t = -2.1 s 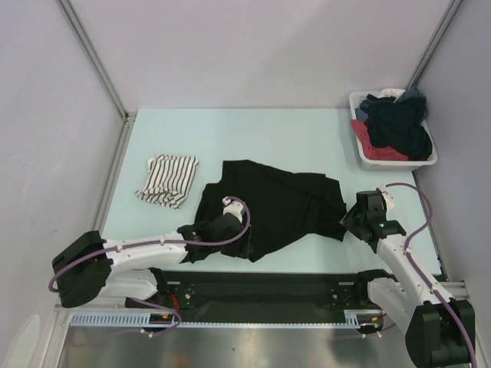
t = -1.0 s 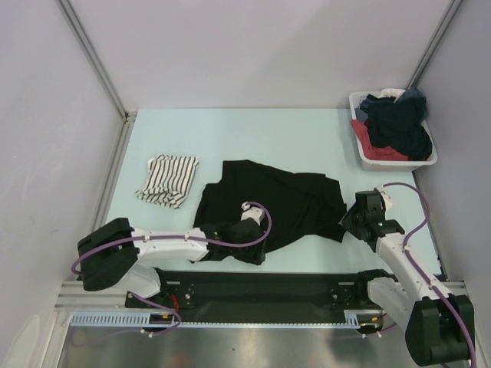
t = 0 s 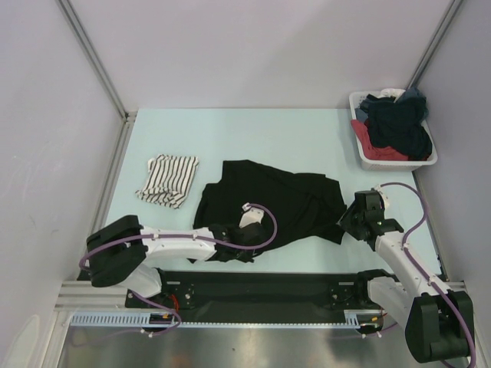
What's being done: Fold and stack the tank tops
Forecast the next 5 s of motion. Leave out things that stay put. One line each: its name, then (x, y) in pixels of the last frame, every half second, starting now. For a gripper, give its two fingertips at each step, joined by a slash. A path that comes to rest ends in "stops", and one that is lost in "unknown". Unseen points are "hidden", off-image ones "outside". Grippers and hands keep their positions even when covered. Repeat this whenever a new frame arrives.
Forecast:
black tank top: (265, 208) (265, 207) (262, 201) (258, 200) (258, 201) (258, 201) (258, 202) (258, 201) (265, 188) (277, 177) (281, 204)
robot's left gripper: (249, 253)/(249, 253) (243, 243)/(243, 243) (230, 214)/(230, 214) (226, 197)/(226, 197) (223, 208)/(223, 208) (223, 209)/(223, 209) (223, 209)/(223, 209) (224, 209)/(224, 209) (223, 194)/(223, 194) (183, 139)/(183, 139) (179, 143)/(179, 143)
robot's right gripper: (340, 222)/(347, 228) (336, 233)/(339, 235) (340, 210)/(340, 210) (341, 198)/(349, 202) (327, 218)/(336, 224) (320, 213)/(331, 218) (320, 207)/(326, 210) (327, 206)/(327, 206) (350, 175)/(350, 175) (395, 129)/(395, 129) (406, 139)/(406, 139)

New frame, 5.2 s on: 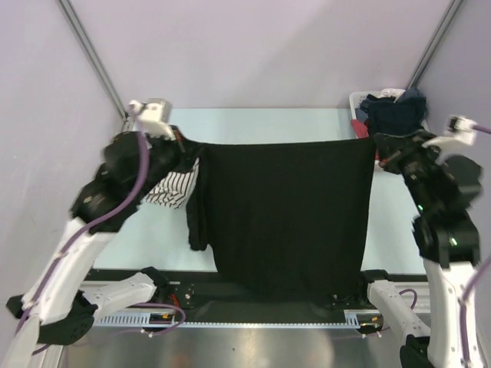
black tank top: (282, 216) (287, 200) (288, 191) (286, 196) (286, 198) stops
robot's left gripper: (204, 144)/(204, 144) (240, 146)/(240, 146) (242, 136)/(242, 136) (242, 169)/(242, 169) (243, 176)/(243, 176) (241, 185)/(241, 185) (240, 188)/(240, 188) (243, 187)/(243, 187) (242, 189)/(242, 189) (229, 196)/(239, 197) (223, 187)/(241, 188)
robot's right gripper: (377, 133)/(377, 133) (358, 141)/(358, 141) (354, 132)/(354, 132) (352, 151)/(352, 151) (352, 153)/(352, 153) (351, 157)/(351, 157) (353, 170)/(353, 170) (357, 179)/(357, 179) (357, 180)/(357, 180) (359, 182)/(361, 185) (355, 175)/(360, 181)

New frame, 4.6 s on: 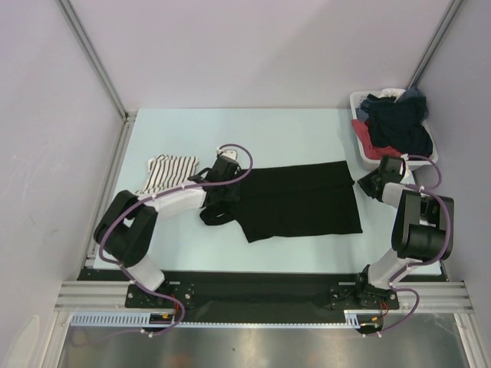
folded black-and-white striped tank top: (168, 181) (168, 181) (168, 181) (168, 181) (168, 181) (168, 181) (168, 181) (154, 181) (142, 182) stops
robot's left gripper: (229, 193)/(239, 194) (219, 188)/(238, 188) (192, 211)/(210, 207) (197, 216)/(211, 213) (185, 214)/(186, 213) (172, 208)/(192, 197) (202, 186)/(209, 183) (183, 175)/(187, 173) (182, 172)/(198, 166) (195, 190)/(210, 187) (200, 197)/(207, 196)
robot's right gripper: (361, 181)/(362, 184) (350, 176)/(355, 182) (350, 197)/(351, 198) (352, 206)/(352, 206) (363, 212)/(363, 212) stops

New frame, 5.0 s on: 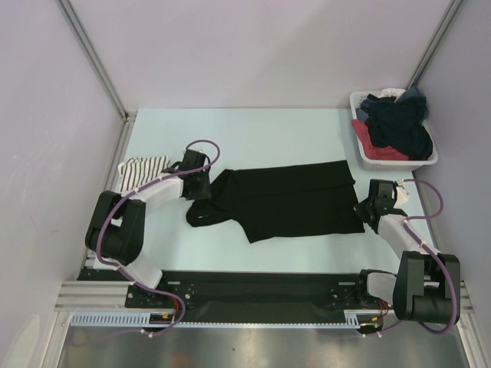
robot's left gripper: (199, 197)/(208, 196) (189, 181)/(189, 181) (171, 179)/(192, 174) (214, 189)/(237, 191) (233, 220)/(254, 228) (242, 223)/(263, 232) (242, 224)/(262, 234) (244, 229)/(263, 241) (250, 230)/(265, 242) (248, 239)/(252, 242) (250, 241)/(250, 241)
robot's right gripper: (360, 210)/(360, 210) (358, 213)/(358, 213) (357, 211)/(357, 211) (363, 206)/(366, 211) (361, 221)/(364, 226) (362, 224)/(366, 231) (362, 225)/(367, 233) (362, 227)/(363, 230) stops

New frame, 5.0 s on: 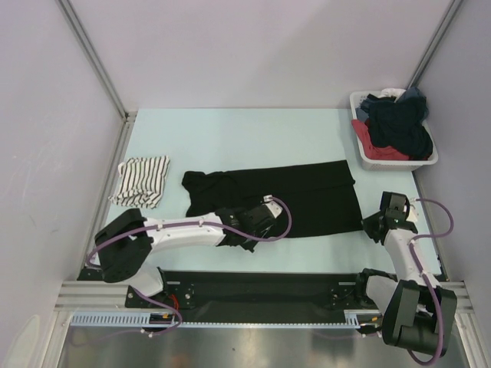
black tank top: (278, 201) (276, 199) (274, 197) stops
robot's left gripper: (251, 241)/(251, 241) (248, 249)/(248, 249) (247, 230)/(247, 230) (249, 213)/(249, 213) (243, 203)/(243, 203) (242, 201)/(242, 201) (226, 192)/(243, 197) (217, 211)/(236, 214) (205, 226)/(224, 226) (198, 225)/(211, 221) (206, 197)/(217, 190)
robot's right gripper: (366, 227)/(366, 227) (371, 218)/(371, 218) (369, 206)/(369, 206) (366, 190)/(366, 190) (359, 183)/(359, 183) (358, 178)/(358, 178) (357, 169)/(363, 176) (356, 196)/(361, 201) (355, 198)/(358, 202) (357, 200)/(357, 200) (349, 218)/(349, 218)

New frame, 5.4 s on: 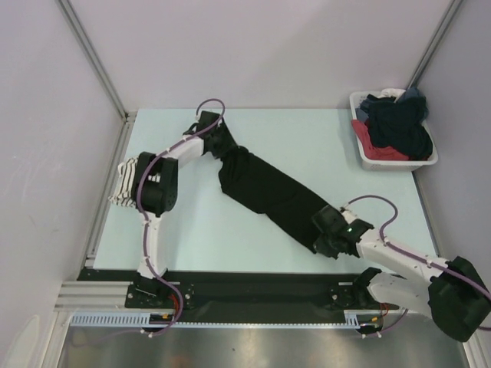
black tank top: (275, 194) (272, 197) (272, 198) (272, 198) (272, 198) (273, 198) (270, 192) (269, 184) stops
robot's left gripper: (229, 154)/(239, 147) (245, 134)/(258, 124) (202, 145)/(220, 133) (214, 194)/(229, 187) (225, 187)/(238, 180) (232, 173)/(237, 171) (237, 157)/(237, 157) (246, 147)/(248, 146) (230, 164)/(247, 159) (202, 194)/(224, 190) (196, 206)/(216, 205)
robot's right gripper: (317, 249)/(317, 249) (261, 260)/(275, 261) (283, 201)/(296, 203) (290, 179)/(300, 182) (281, 171)/(285, 172) (282, 172)/(282, 172) (283, 172)/(283, 172) (289, 168)/(289, 168) (292, 160)/(298, 163) (291, 191)/(305, 193) (298, 210)/(315, 210)

